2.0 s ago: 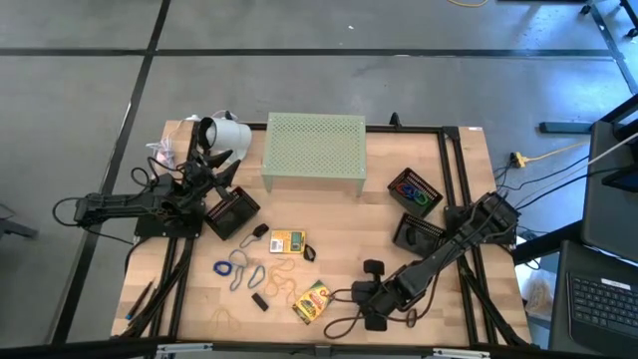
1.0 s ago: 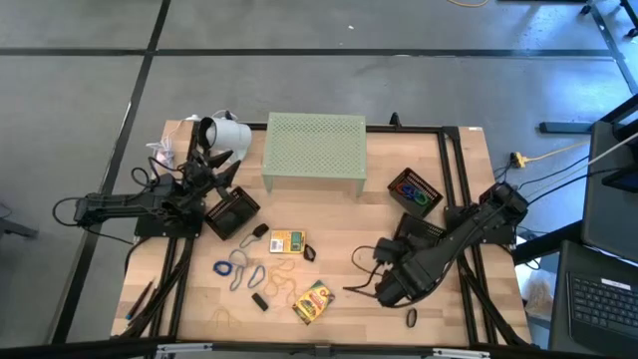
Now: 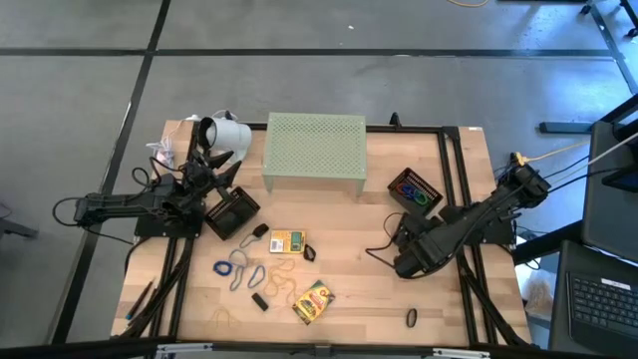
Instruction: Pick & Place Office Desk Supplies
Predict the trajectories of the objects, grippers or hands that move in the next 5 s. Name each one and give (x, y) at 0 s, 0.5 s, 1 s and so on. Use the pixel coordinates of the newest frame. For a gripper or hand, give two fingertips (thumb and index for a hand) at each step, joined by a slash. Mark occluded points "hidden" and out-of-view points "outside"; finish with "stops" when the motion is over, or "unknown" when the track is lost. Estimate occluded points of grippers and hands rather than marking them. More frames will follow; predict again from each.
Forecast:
robot's right gripper: (426, 230)/(432, 224) (398, 274)/(410, 273) (388, 317)/(400, 317) (406, 322)/(417, 321) (406, 319)/(415, 318) (405, 313)/(406, 313) (391, 266)/(391, 266) (423, 235)/(423, 235) stops

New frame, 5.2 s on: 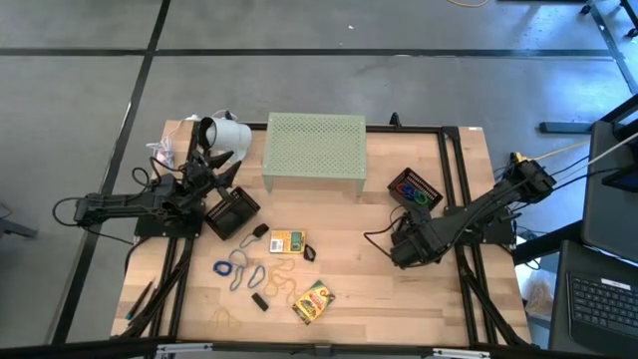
robot's left gripper: (234, 152)/(241, 161) (234, 152)/(241, 161) (234, 152)/(241, 161) (231, 150)/(238, 157) (248, 180)/(247, 191) (263, 200)/(262, 211) (282, 221)/(281, 233) (301, 244)/(297, 256) (315, 252)/(309, 266) (315, 255)/(314, 259) (322, 247)/(322, 247)
robot's right gripper: (423, 234)/(424, 234) (416, 236)/(431, 232) (380, 229)/(392, 222) (346, 229)/(356, 219) (342, 229)/(352, 220) (342, 222)/(352, 214) (342, 223)/(352, 214) (342, 224)/(352, 215) (342, 225)/(352, 215) (341, 227)/(351, 218) (341, 222)/(352, 213)

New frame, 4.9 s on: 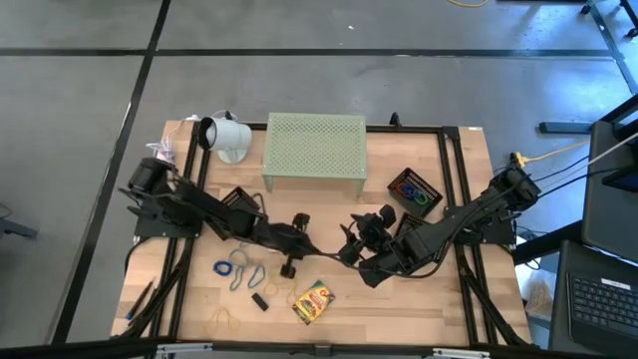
black coiled cord: (318, 252) (320, 249) (316, 249) (311, 250) (311, 250) (312, 248) (317, 244) (322, 240) (325, 237) hidden hidden
robot's left gripper: (320, 251)/(320, 252) (319, 238)/(319, 238) (314, 250)/(314, 251) (313, 251)/(313, 252) (313, 252)/(313, 252) (312, 253)/(312, 254) (313, 253)/(312, 255) (315, 245)/(312, 256) (305, 200)/(311, 214) (306, 217)/(309, 231) (303, 239)/(303, 254)
robot's right gripper: (341, 224)/(352, 215) (322, 233)/(330, 221) (302, 248)/(308, 232) (298, 257)/(301, 243) (299, 256)/(301, 244) (299, 260)/(301, 247) (299, 255)/(300, 250) (302, 251)/(302, 250) (349, 237)/(349, 237) (403, 240)/(403, 240) (415, 239)/(417, 238)

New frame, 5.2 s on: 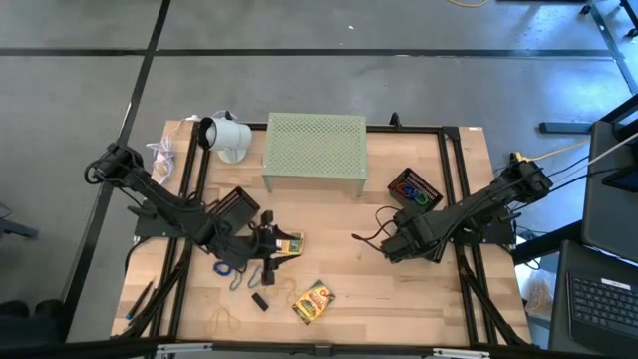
yellow box with barcode: (287, 241) (287, 241) (287, 241) (287, 241) (287, 241) (288, 241) (292, 238) (298, 234) (297, 233) (286, 223) (261, 207)
robot's left gripper: (298, 240)/(299, 255) (286, 236)/(287, 249) (286, 235)/(287, 248) (285, 240)/(285, 254) (295, 249)/(296, 262) (302, 247)/(304, 260) (302, 241)/(305, 251) (303, 249)/(303, 249) (304, 251)/(304, 251) (282, 223)/(282, 223) (256, 205)/(256, 205)
robot's right gripper: (412, 239)/(418, 236) (408, 241)/(421, 233) (408, 246)/(418, 237) (362, 254)/(366, 244) (358, 254)/(361, 244) stops

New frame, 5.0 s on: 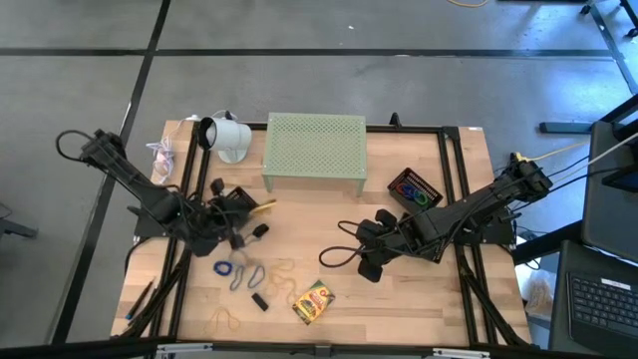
yellow box with barcode: (261, 207) (239, 207) (228, 212) stops
robot's left gripper: (256, 205)/(256, 205) (235, 204)/(235, 204) (227, 206)/(227, 206) (226, 207)/(226, 207) (227, 208)/(228, 210) (227, 205)/(231, 211) (250, 224)/(251, 235) (257, 226)/(259, 238) (260, 224)/(261, 234) (260, 231)/(260, 231) (283, 240)/(283, 240)

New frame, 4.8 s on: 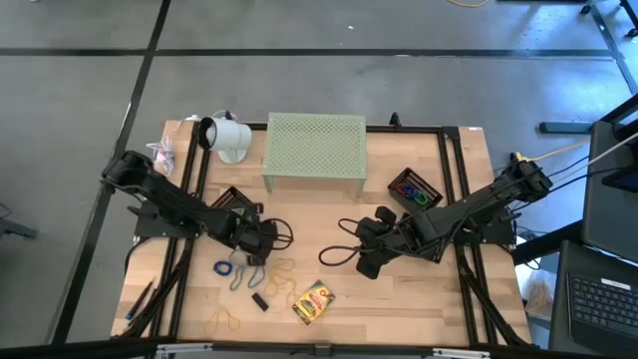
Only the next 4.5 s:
small black cord bundle: hidden (303, 257) (309, 258) (315, 259) (314, 259) (313, 258) (326, 245) hidden hidden hidden
human hand: outside outside outside outside outside outside outside outside (50, 240)/(61, 245) (116, 85)/(126, 88)
robot's left gripper: (271, 234)/(271, 234) (297, 250)/(297, 250) (308, 256)/(308, 256) (316, 255)/(316, 255) (316, 255)/(316, 255) (316, 254)/(316, 257) (307, 216)/(311, 227) (302, 213)/(306, 224) (299, 221)/(303, 232) (289, 246)/(289, 258)
robot's right gripper: (355, 248)/(359, 237) (343, 250)/(346, 238) (327, 267)/(325, 253) (319, 265)/(317, 251) (317, 260)/(317, 256) (318, 262)/(317, 262) (336, 238)/(336, 238) (392, 222)/(393, 222) (412, 231)/(413, 230) (407, 233)/(416, 226)

